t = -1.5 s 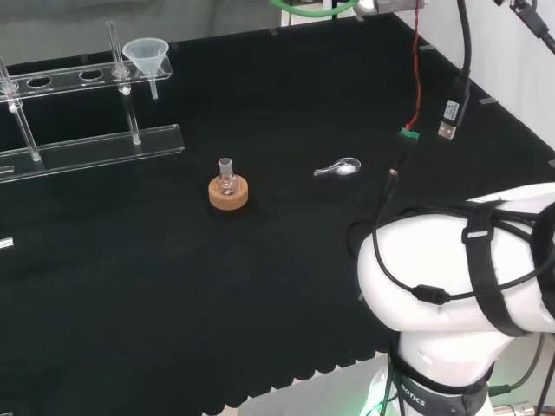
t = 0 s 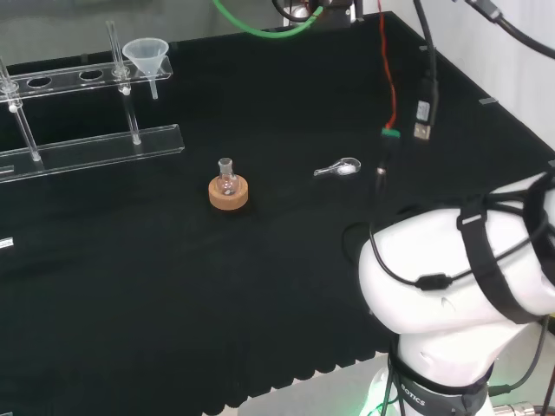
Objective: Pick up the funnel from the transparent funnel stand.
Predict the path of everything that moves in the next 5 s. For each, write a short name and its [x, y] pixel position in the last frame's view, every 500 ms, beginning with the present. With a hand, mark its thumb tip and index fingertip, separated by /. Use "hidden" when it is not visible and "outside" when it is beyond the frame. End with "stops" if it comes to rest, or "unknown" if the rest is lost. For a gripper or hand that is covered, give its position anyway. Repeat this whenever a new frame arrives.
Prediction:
five-fingered robot hand: outside outside outside outside outside [90, 42]/[127, 14] [106, 49]/[139, 22] [119, 58]/[150, 33] [122, 63]/[152, 40] [124, 68]/[154, 47] [127, 72]/[156, 54]

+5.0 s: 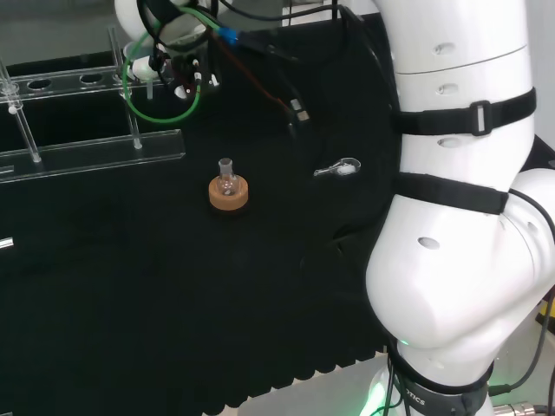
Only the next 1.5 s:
translucent plastic funnel: [145, 63] [135, 15] [145, 0] hidden
five-fingered robot hand: [127, 72]/[156, 54] [112, 34]/[146, 17] outside outside

